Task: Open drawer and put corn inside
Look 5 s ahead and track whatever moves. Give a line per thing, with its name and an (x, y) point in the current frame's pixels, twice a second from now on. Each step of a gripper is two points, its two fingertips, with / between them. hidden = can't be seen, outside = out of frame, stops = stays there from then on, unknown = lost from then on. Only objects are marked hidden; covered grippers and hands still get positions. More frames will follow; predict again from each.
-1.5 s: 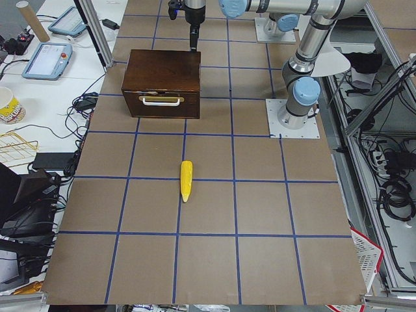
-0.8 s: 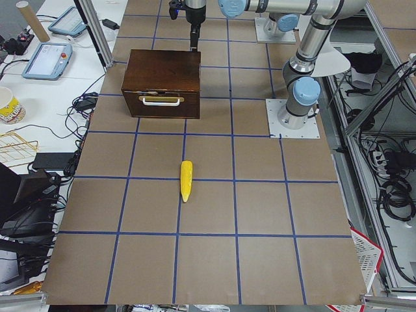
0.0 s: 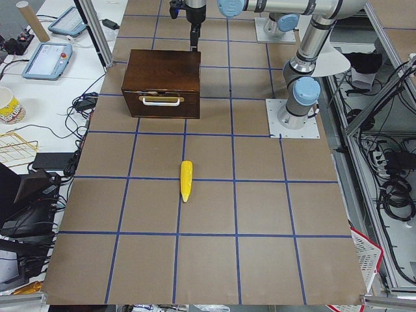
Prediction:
robot's left gripper: (195, 52)/(198, 38) (196, 52)/(198, 39) (196, 52)/(198, 39) (195, 53)/(198, 39) (197, 54)/(200, 41) (199, 55)/(201, 42) (191, 60)/(192, 47) (177, 76)/(177, 59) (173, 105)/(173, 87) (169, 118)/(170, 100) (168, 121)/(168, 103)

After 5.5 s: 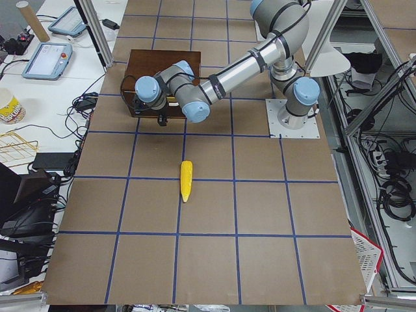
wooden drawer with white handle: (162, 83) (162, 83) (162, 83) (162, 84) (162, 84) (162, 87) (162, 89) (162, 92) (161, 97) (161, 101) (161, 106)
robot's left gripper: (166, 120)/(166, 102) (165, 119)/(165, 101) (164, 119)/(165, 101) (164, 121)/(165, 103) (164, 122)/(165, 104) (163, 125)/(164, 107) (163, 128)/(164, 111) (161, 132)/(162, 115) (160, 136)/(161, 118) (160, 141)/(161, 123) (162, 147)/(162, 128)

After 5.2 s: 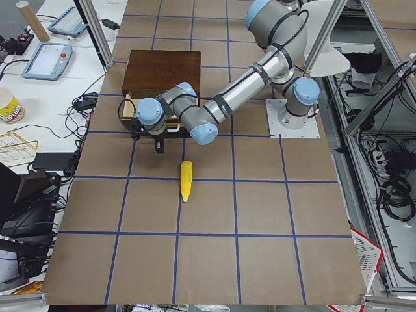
robot's left gripper: (162, 149)/(162, 130) (161, 149)/(160, 130) (162, 142)/(165, 123) (172, 136)/(181, 118) (172, 155)/(189, 140) (168, 165)/(189, 159) (172, 169)/(192, 168) (178, 177)/(198, 178) (178, 178)/(197, 179) (178, 177)/(194, 179) (180, 177)/(189, 178)

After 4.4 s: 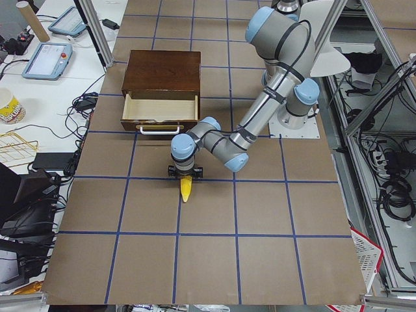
yellow corn cob: (186, 180) (184, 179) (181, 172) (176, 161) (172, 144) (169, 124) (165, 104) (164, 105) (164, 111) (164, 115) (164, 117)
robot's left gripper: (177, 177)/(195, 178) (181, 178)/(189, 178) (178, 175)/(186, 175) (172, 162)/(179, 158) (167, 139)/(170, 134) (166, 115)/(167, 110) (164, 105)/(165, 100) (162, 111)/(162, 106) (162, 115)/(163, 107) (161, 109)/(163, 92) (167, 81)/(170, 65)

